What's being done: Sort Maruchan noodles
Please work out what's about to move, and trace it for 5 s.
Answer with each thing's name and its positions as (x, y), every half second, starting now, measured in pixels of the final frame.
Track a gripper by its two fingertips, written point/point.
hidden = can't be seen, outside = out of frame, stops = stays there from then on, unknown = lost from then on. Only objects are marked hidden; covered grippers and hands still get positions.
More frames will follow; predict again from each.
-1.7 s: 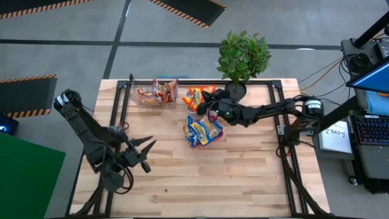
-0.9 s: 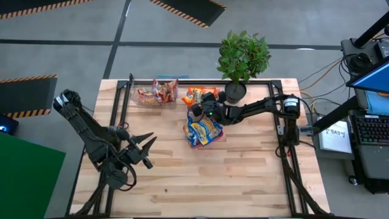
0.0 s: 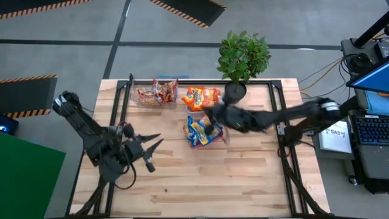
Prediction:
robot's left gripper: (160, 134)/(163, 138) (162, 102)/(164, 104) (144, 83)/(147, 84) (142, 89)/(147, 91) (139, 90)/(144, 92) (143, 94)/(143, 94) (136, 83)/(136, 83) (143, 86)/(143, 86) (147, 90)/(147, 90) (152, 93)/(153, 97) (153, 95)/(154, 99)
robot's right gripper: (200, 104)/(200, 104) (210, 118)/(210, 118) stops

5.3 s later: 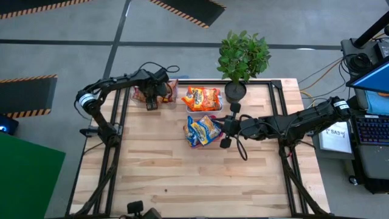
robot's left gripper: (151, 97)/(151, 100) (155, 89)/(155, 89) (154, 91)/(154, 91) (152, 90)/(152, 90) (137, 79)/(140, 81) (150, 89)/(153, 91) (171, 130)/(170, 133) (156, 130)/(156, 134) (153, 129)/(153, 132) (154, 125)/(154, 129) (154, 125)/(154, 129)
robot's right gripper: (212, 120)/(212, 120) (212, 120)/(212, 120) (212, 120)/(212, 120) (212, 120)/(212, 120) (212, 120)/(212, 120) (212, 120)/(212, 120) (215, 132)/(215, 132) (233, 128)/(233, 128) (249, 122)/(249, 122) (252, 117)/(252, 117) (251, 117)/(251, 117)

